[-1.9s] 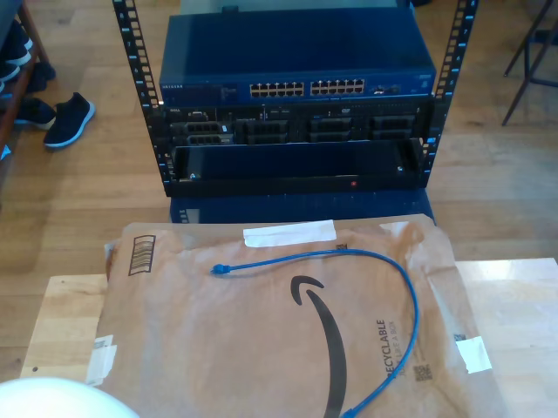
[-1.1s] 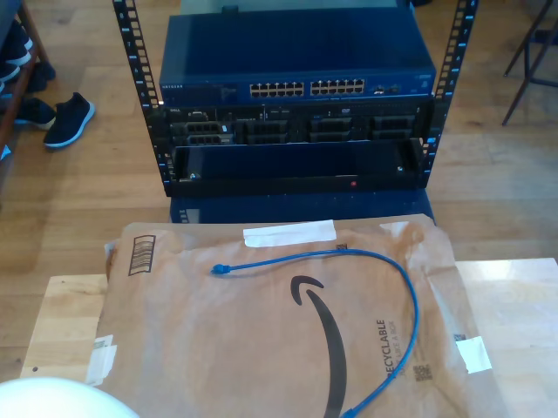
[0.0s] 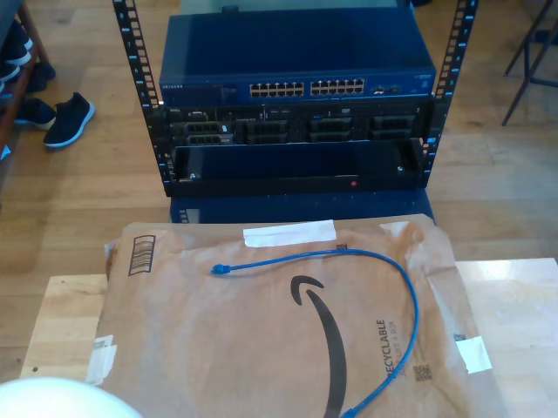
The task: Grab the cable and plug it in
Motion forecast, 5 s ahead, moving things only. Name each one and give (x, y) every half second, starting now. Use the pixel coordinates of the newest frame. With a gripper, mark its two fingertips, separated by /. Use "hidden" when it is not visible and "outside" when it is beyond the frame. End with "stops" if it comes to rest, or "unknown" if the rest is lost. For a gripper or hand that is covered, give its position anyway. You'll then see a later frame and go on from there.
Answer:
blue ethernet cable: (345, 305) (345, 305) (345, 305) (345, 305) (345, 305) (345, 305) (345, 305) (346, 303) (349, 301) (402, 299) (363, 294)
robot's left gripper: outside outside outside (57, 406)/(68, 355) (90, 381)/(96, 333) (91, 383)/(97, 336) (92, 382)/(97, 335) (92, 382)/(97, 334) (91, 367)/(96, 320) (158, 292)/(162, 248) (173, 221)/(179, 172)
robot's right gripper: outside outside (527, 310)/outside (297, 261)/(319, 305) (246, 242)/(262, 281) (249, 247)/(260, 284) (258, 247)/(265, 280) (259, 253)/(264, 276) (263, 258)/(264, 262) (322, 248)/(322, 253) (291, 243)/(291, 248)

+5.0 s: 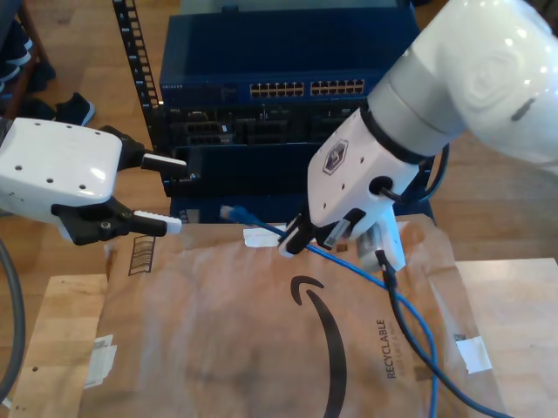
blue ethernet cable: (363, 294) (337, 284) (333, 280) (332, 281) (332, 282) (331, 284) (330, 284) (329, 285) (329, 285) (329, 287) (304, 287)
robot's left gripper: (173, 221)/(179, 172) (171, 208)/(184, 154) (172, 213)/(189, 173) (174, 210)/(189, 183) (180, 210)/(191, 191) (182, 209)/(191, 192) (185, 205)/(191, 193) (185, 205)/(191, 194) (187, 205)/(191, 195) (190, 204)/(192, 199) (192, 209)/(194, 205)
robot's right gripper: (291, 243)/(291, 248) (271, 234)/(271, 238) (269, 225)/(269, 230) (266, 229)/(266, 234) (266, 230)/(266, 235) (265, 231)/(265, 236) (263, 231)/(263, 236) (263, 232)/(263, 237) (263, 233)/(263, 238) (262, 234)/(262, 239) (257, 185)/(268, 243)

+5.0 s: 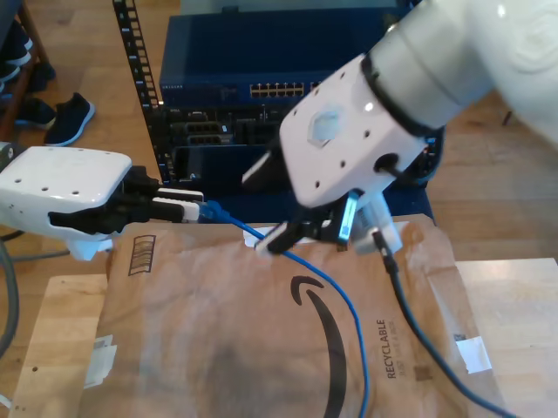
blue ethernet cable: (304, 287) (309, 294) (287, 276) (279, 281) (276, 283) (273, 284) (271, 283) (270, 283) (270, 283) (272, 282) (278, 279)
robot's left gripper: (192, 209)/(194, 205) (185, 219)/(189, 217) (145, 188)/(151, 188) (138, 194)/(144, 194) (130, 198)/(137, 197) (124, 200)/(132, 200) stops
robot's right gripper: (257, 185)/(268, 243) (269, 134)/(268, 209) (218, 130)/(221, 216) (169, 152)/(178, 242) (178, 146)/(182, 227) (170, 158)/(175, 234) (163, 172)/(168, 235) (154, 183)/(158, 226) (155, 184)/(157, 219) (156, 189)/(158, 219) (157, 188)/(158, 211)

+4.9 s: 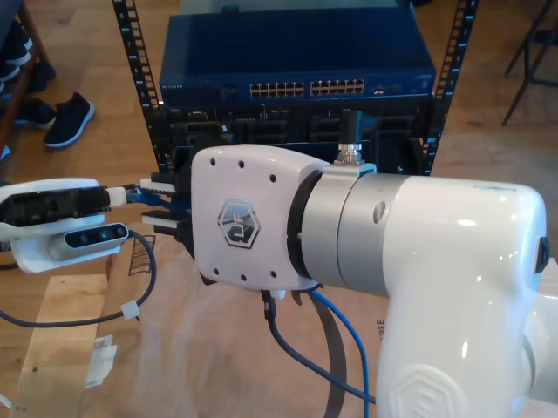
blue ethernet cable: (276, 280) (286, 275) (293, 274) (306, 266) (373, 259) (438, 272) (469, 275) (484, 277) (451, 278) (419, 279) (387, 280)
robot's left gripper: (123, 198)/(131, 197) (125, 198)/(133, 198) (127, 199)/(135, 199) (98, 194)/(151, 194) (30, 294)/(51, 283) outside outside outside outside stops
robot's right gripper: (157, 187)/(159, 212) (156, 191)/(157, 208) (155, 193)/(156, 205) (165, 188)/(165, 199) (280, 130)/(280, 139) (372, 108)/(371, 116) (417, 135)/(416, 143) (447, 146)/(447, 152) (386, 173)/(387, 179) (341, 178)/(343, 183) (304, 177)/(307, 182)

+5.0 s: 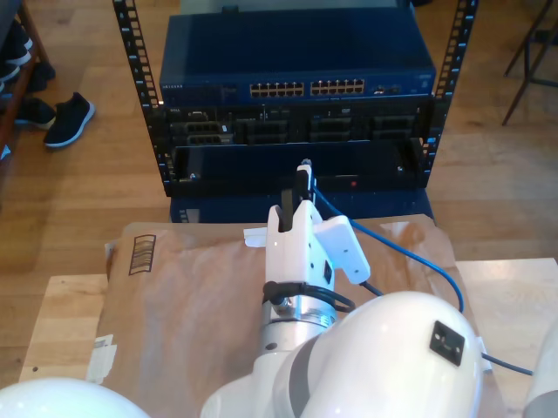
blue ethernet cable: (387, 280) (390, 282) (385, 278) (385, 280) (388, 277) (393, 274) (398, 270) (390, 259) (384, 248) (388, 237) (392, 225)
robot's right gripper: (304, 177)/(307, 182) (314, 181)/(317, 186) (309, 179)/(312, 185) (315, 179)/(317, 184) (341, 219)/(342, 225) (359, 181)/(360, 187) (364, 144)/(364, 150) (359, 135)/(358, 140) (364, 113)/(363, 118) (369, 103)/(368, 108) (368, 99)/(367, 104)

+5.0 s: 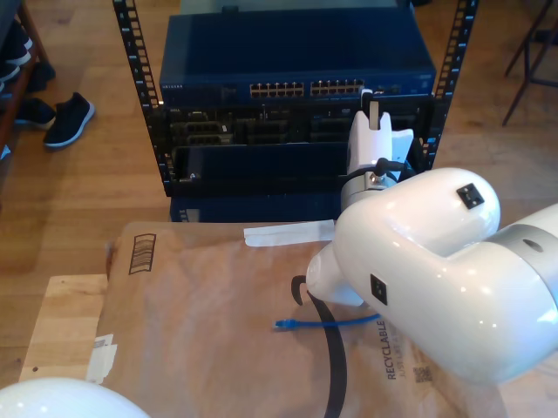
blue ethernet cable: (392, 225) (393, 222) (393, 220) (393, 219) (393, 219) (393, 219) (392, 219) (392, 217) stops
robot's right gripper: (368, 99)/(367, 104) (368, 93)/(367, 98) (367, 95)/(366, 99) (369, 94)/(368, 99) (368, 94)/(367, 99) (366, 94)/(366, 99) (366, 95)/(365, 99) (362, 90)/(361, 95) (367, 90)/(366, 95) (365, 90)/(364, 95) (369, 105)/(367, 118)

